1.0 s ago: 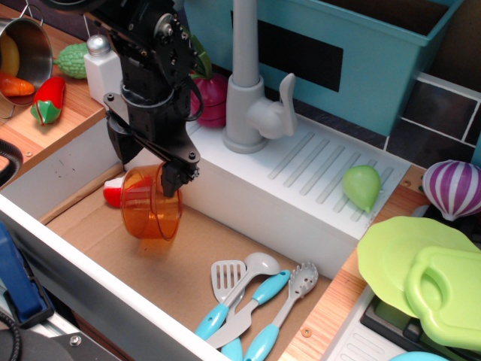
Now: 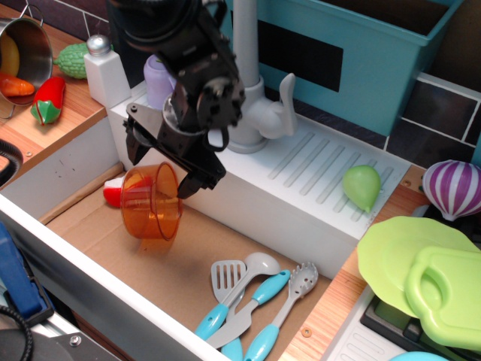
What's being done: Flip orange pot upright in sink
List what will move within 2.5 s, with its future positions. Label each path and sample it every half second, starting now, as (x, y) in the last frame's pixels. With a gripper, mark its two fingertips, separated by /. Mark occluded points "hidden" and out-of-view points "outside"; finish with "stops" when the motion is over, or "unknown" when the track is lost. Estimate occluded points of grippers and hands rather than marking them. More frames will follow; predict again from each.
orange transparent pot: (152, 202) (152, 202) (152, 203) (169, 211) (168, 223) (157, 248)
black robot gripper: (135, 164)/(180, 198) (138, 175)/(182, 208) (129, 178)/(168, 205) (132, 193)/(148, 203) (130, 205)/(138, 212) (126, 228)/(133, 235)

